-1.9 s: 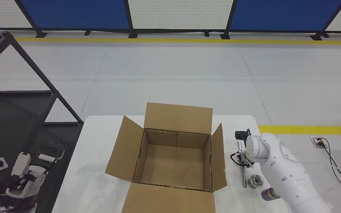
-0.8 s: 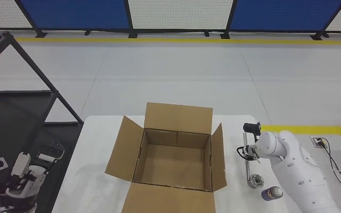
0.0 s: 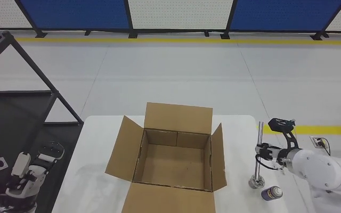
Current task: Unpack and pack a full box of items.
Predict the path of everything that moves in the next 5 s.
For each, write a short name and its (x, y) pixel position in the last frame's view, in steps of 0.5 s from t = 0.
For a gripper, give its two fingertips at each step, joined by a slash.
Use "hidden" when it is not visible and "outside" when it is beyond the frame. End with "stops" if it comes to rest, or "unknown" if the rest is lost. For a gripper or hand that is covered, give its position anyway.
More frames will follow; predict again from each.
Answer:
metal rod with black band: (259, 152) (260, 151) (273, 140) (274, 136) (255, 131) (215, 126) (210, 128) (191, 127) (184, 128) hidden hidden
robot's left gripper: (57, 143)/(22, 156) (57, 143)/(22, 156) (64, 143)/(33, 155) (75, 144)/(47, 157) (69, 137)/(43, 142) (53, 139)/(24, 139) (58, 139)/(32, 138) (63, 143)/(42, 140) (63, 143)/(42, 140) (68, 143)/(49, 140) (68, 145)/(49, 142)
robot's right gripper: (257, 148)/(259, 148) (258, 147)/(260, 148) (270, 137)/(273, 137) (278, 133)/(281, 134) (258, 124)/(261, 124) (213, 125)/(216, 123) (207, 131)/(209, 128) (185, 128)/(187, 126) (184, 129)/(186, 127) (169, 143)/(171, 141) (165, 155)/(166, 153)

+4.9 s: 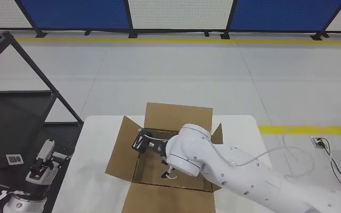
robot's right gripper: (164, 153)/(165, 150) (173, 160)/(174, 158) (172, 160)/(173, 158) (176, 164)/(177, 161) (177, 168)/(178, 162) (174, 163)/(176, 154) (164, 151)/(171, 133) (177, 167)/(193, 132) (173, 168)/(190, 132) (205, 158)/(233, 121) (248, 160)/(282, 137)

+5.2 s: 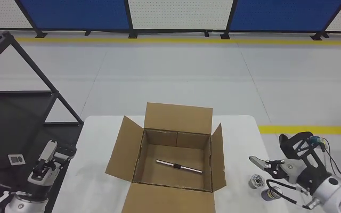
blue spray can: (272, 194) (272, 194) (272, 194) (272, 194) (272, 194) (272, 194) (279, 185) (288, 171) (284, 160) (282, 159) (203, 158)
robot's right gripper: (248, 160)/(283, 136) (247, 161)/(281, 137) (292, 188)/(325, 171) (277, 209)/(302, 194) (269, 205)/(291, 191) (264, 202)/(286, 188) (265, 195)/(275, 189) (289, 172)/(297, 166) (275, 164)/(283, 152) (275, 165)/(282, 152) (199, 166)/(204, 151)

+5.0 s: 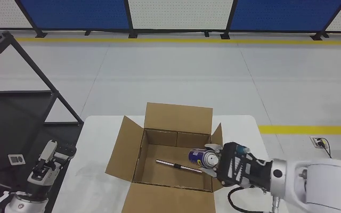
blue spray can: (203, 158) (186, 155) (171, 152) (163, 151) (164, 149) (166, 148) (169, 145) stops
robot's right gripper: (199, 166)/(204, 151) (169, 157)/(175, 147) (169, 158)/(174, 148) (157, 157)/(163, 149) (159, 153)/(165, 147) (160, 152)/(168, 144) (150, 157)/(171, 137) (150, 158)/(175, 133) (187, 158)/(221, 132) (242, 163)/(274, 156) (236, 172)/(266, 166)

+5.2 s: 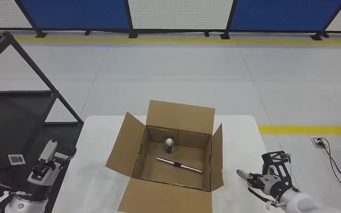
round metal hub with holes: (255, 181) (255, 181) (255, 181) (255, 181) (274, 167) (226, 145) (213, 145) (187, 144) (174, 145) (184, 153) (183, 154)
robot's right gripper: (236, 172)/(265, 166) (249, 181)/(279, 176) (244, 185)/(273, 180) (247, 180)/(264, 179) (264, 167)/(278, 164) (216, 149)/(229, 138) (203, 150)/(216, 138) (169, 153)/(180, 138) (170, 152)/(180, 140) (180, 159)/(189, 149) (178, 157)/(187, 149)

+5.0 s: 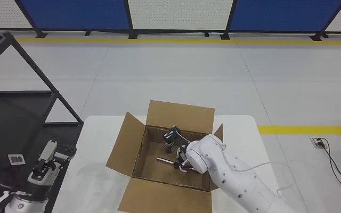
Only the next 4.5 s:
robot's left gripper: (70, 145)/(52, 142) (70, 145)/(52, 142) (70, 145)/(52, 142) (70, 145)/(52, 142) (70, 145)/(52, 142) (70, 145)/(52, 142) (69, 146)/(52, 144) (70, 148)/(56, 145) (78, 156)/(78, 154) (79, 154)/(76, 151)
robot's right gripper: (178, 157)/(187, 149) (175, 157)/(185, 150) (176, 156)/(187, 149) (173, 159)/(192, 146) (174, 154)/(201, 137) (192, 153)/(229, 132) (218, 154)/(249, 137) (228, 153)/(244, 147) (234, 152)/(244, 155) (219, 156)/(223, 160)

